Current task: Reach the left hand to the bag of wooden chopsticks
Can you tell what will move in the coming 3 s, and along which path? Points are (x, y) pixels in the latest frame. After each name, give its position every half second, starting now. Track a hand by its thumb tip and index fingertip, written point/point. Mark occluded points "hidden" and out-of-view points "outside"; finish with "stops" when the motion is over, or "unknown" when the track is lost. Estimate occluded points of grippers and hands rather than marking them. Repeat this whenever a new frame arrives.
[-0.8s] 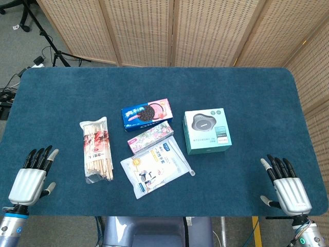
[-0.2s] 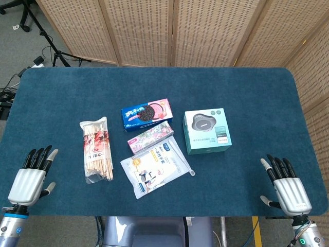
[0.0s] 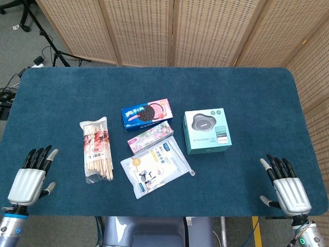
left robot hand: (54, 183)/(57, 150) (53, 183)/(56, 150) (55, 182)/(57, 149) (64, 169)/(73, 146) (89, 151)/(102, 134) (107, 151)/(121, 136) (115, 153)/(128, 140)

